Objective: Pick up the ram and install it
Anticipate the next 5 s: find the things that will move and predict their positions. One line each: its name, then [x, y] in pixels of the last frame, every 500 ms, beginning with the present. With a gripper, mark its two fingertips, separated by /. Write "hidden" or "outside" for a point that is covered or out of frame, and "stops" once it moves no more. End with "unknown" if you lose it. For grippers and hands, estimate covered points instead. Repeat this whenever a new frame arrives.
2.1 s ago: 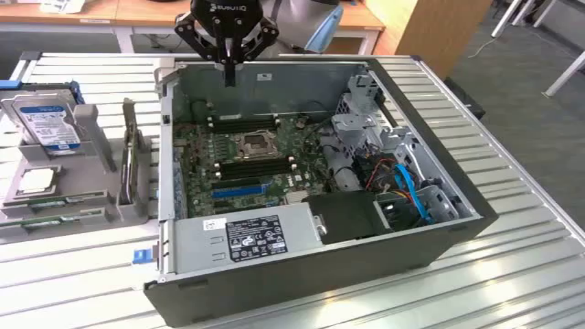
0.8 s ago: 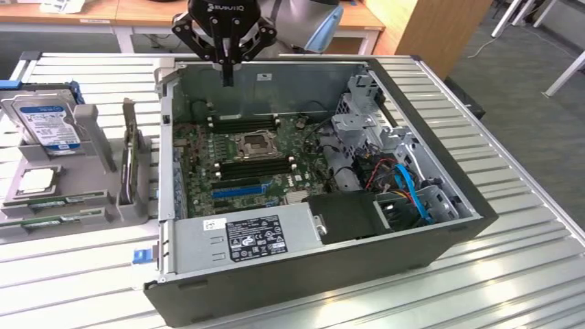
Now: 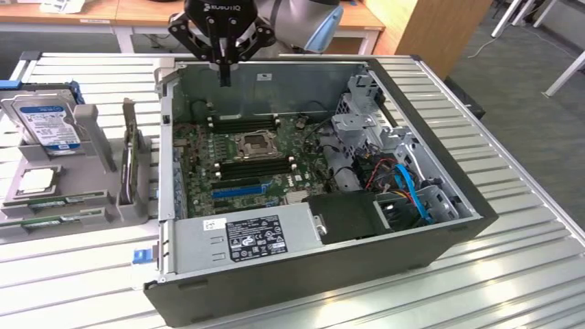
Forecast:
black two-finger gripper: [223, 86]/[229, 86] [221, 86]/[226, 86] [218, 86]/[223, 86] [214, 86]/[220, 86] [211, 86]/[217, 86] [207, 86]/[213, 86] [204, 86]/[209, 86] [198, 87]/[205, 87] [193, 87]/[200, 87] [188, 87]/[195, 87] [183, 87]/[189, 87]

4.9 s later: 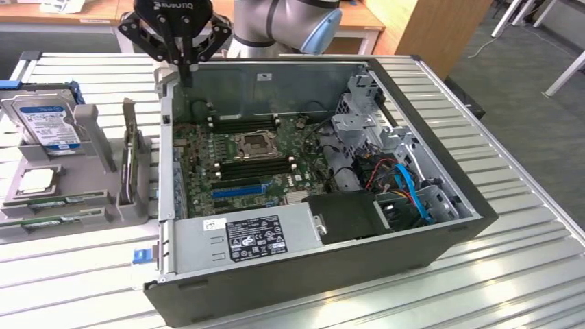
black two-finger gripper: [184, 87]/[190, 87] [178, 87]/[184, 87] [172, 88]/[177, 88] [164, 88]/[170, 88] [156, 88]/[162, 88] [149, 88]/[155, 88] [141, 89]/[147, 89] [133, 89]/[140, 89] [126, 90]/[133, 90] [119, 90]/[125, 90] [112, 90]/[118, 90]

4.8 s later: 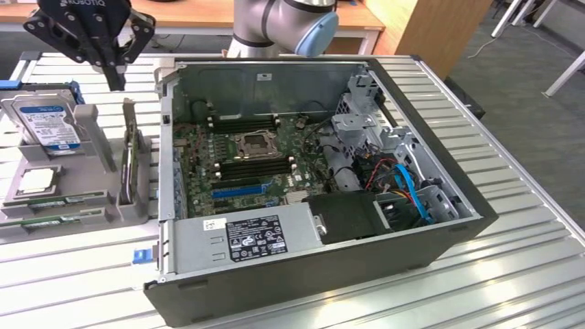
black two-finger gripper: [114, 90]/[121, 90] [107, 91]/[114, 90] [100, 91]/[107, 90] [94, 91]/[101, 91] [87, 91]/[95, 91] [81, 92]/[88, 92] [74, 92]/[81, 92] [67, 92]/[75, 92] [61, 93]/[68, 93] [54, 93]/[61, 93] [46, 94]/[54, 94]

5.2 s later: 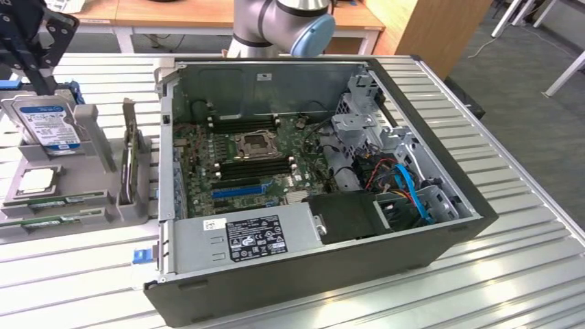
black two-finger gripper: [43, 94]/[50, 94] [36, 95]/[43, 95] [29, 95]/[36, 95] [23, 95]/[30, 95] [17, 96]/[24, 95] [11, 96]/[18, 95] [5, 96]/[12, 95] [1, 97]/[8, 96] stops

